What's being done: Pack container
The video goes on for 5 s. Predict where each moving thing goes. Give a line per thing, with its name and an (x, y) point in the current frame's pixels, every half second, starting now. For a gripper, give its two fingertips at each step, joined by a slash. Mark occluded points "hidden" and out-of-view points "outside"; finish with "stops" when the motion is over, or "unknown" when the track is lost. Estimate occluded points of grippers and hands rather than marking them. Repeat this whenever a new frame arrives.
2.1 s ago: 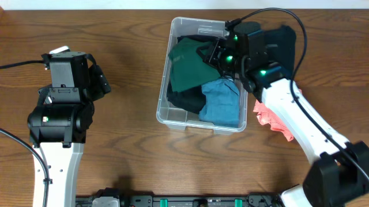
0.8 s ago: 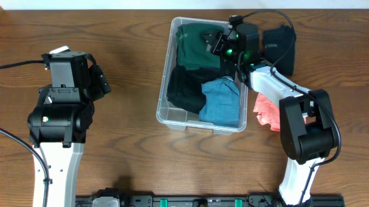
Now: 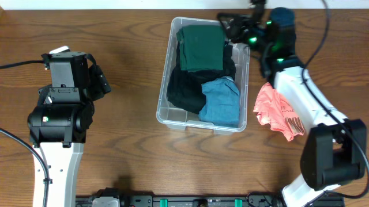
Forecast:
robot's right gripper: (215, 17)/(219, 17) (194, 29)/(195, 29) (195, 37)/(195, 37) (245, 4)/(268, 6) (305, 40)/(324, 50) (288, 60)/(301, 69) (279, 57)/(289, 65) (285, 56)/(286, 57) (280, 51)/(288, 60) (275, 56)/(285, 65) (275, 58)/(276, 59)

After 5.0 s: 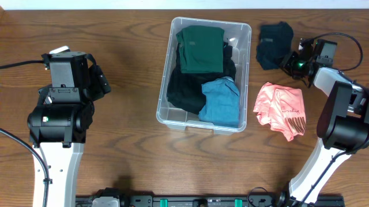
dark navy folded garment: (274, 45) (277, 32) (240, 12) (200, 35) (189, 52) (188, 56) (188, 60) (187, 62) stops
robot's right gripper: (275, 59)/(276, 59) (296, 14)/(297, 14) (243, 17)/(243, 17) (201, 38)/(201, 38) (179, 75)/(180, 75) (184, 77)/(186, 78) (196, 52)/(216, 53) (193, 42)/(199, 41) (185, 60)/(189, 60) (228, 28)/(248, 31) (304, 61)/(325, 73)

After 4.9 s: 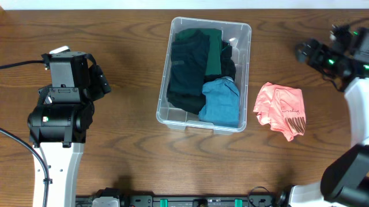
pink printed garment: (280, 110) (280, 110) (280, 110) (280, 110) (274, 110) (274, 111) (272, 109) (267, 106) (265, 106) (261, 107) (260, 109)
robot's right gripper: (298, 50)/(319, 63) (301, 91)/(320, 103) (291, 101)/(307, 111) (284, 100)/(297, 108) (277, 100)/(290, 107) (276, 107)/(291, 112) (282, 108)/(287, 109) (273, 100)/(280, 104) (257, 97)/(267, 99) (254, 100)/(263, 101) (255, 104)/(259, 104)

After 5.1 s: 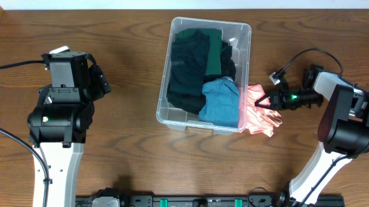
pink printed garment: (259, 109) (259, 93) (278, 35) (260, 42) (243, 50) (227, 59) (230, 56) (234, 54) (234, 53) (233, 56) (231, 58)
robot's right gripper: (256, 104)/(258, 104) (263, 81)/(263, 81) (282, 27)/(283, 27) (242, 36)/(243, 36) (239, 40)/(239, 41) (230, 51)/(230, 51) (236, 46)/(242, 50) (249, 15)/(263, 22) (241, 40)/(241, 40) (238, 48)/(238, 48) (230, 56)/(230, 56)

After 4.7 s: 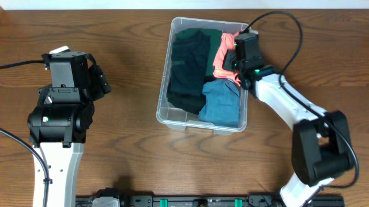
robot's left gripper: (58, 88)/(93, 75) (58, 88)/(93, 75) (58, 88)/(93, 75) (58, 88)/(93, 75) (58, 88)/(93, 75) (58, 88)/(93, 75) (58, 88)/(93, 75) (58, 88)/(93, 75) (58, 88)/(93, 75) (58, 88)/(93, 75) (44, 113)/(82, 96)
robot's right gripper: (231, 56)/(231, 56) (228, 54)/(228, 54) (229, 30)/(229, 30) (225, 51)/(225, 51) (224, 52)/(224, 52) (217, 48)/(219, 48) (235, 5)/(266, 5) outside/(332, 1) (300, 11)/(332, 17) (299, 13)/(331, 19) (293, 31)/(322, 38)

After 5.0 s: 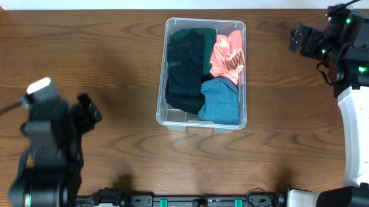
robot's left gripper: (44, 113)/(82, 96) (71, 121)/(107, 114) (85, 128)/(117, 123) (90, 133)/(121, 129) (91, 130)/(122, 126) stops
robot's right gripper: (293, 31)/(322, 38) (290, 38)/(319, 45) (290, 38)/(319, 45) (290, 38)/(319, 45) (290, 38)/(319, 45) (290, 38)/(319, 45) (290, 38)/(319, 45) (284, 57)/(314, 64) (286, 107)/(322, 105) (271, 128)/(303, 125) (266, 131)/(298, 126)

